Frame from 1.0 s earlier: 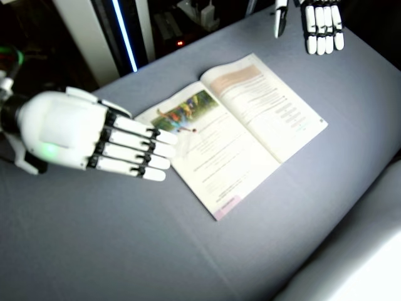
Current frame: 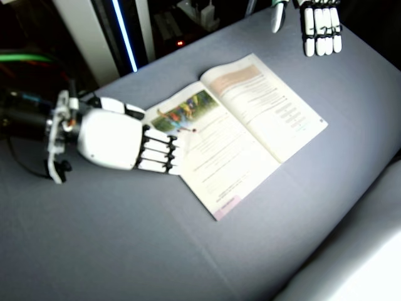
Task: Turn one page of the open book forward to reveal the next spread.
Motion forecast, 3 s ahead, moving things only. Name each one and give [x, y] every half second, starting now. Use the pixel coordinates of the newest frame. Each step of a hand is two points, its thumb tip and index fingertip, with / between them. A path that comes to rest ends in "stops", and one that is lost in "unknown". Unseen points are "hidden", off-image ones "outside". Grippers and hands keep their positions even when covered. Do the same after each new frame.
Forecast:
printed book page: [207, 145] [207, 143] [227, 131] [251, 119] [269, 103] [266, 99] [264, 107]
left white robot hand: [145, 115]/[185, 143] [152, 116]/[191, 139] [177, 103]/[215, 122] [201, 92]/[237, 111] [237, 71]/[261, 77] [273, 14]/[289, 21] [271, 4]/[294, 1]
right white robot hand: [274, 32]/[310, 56] [275, 32]/[310, 56] [276, 33]/[310, 56] [275, 32]/[311, 56] [284, 26]/[327, 48] [300, 22]/[348, 40] [296, 26]/[343, 47]

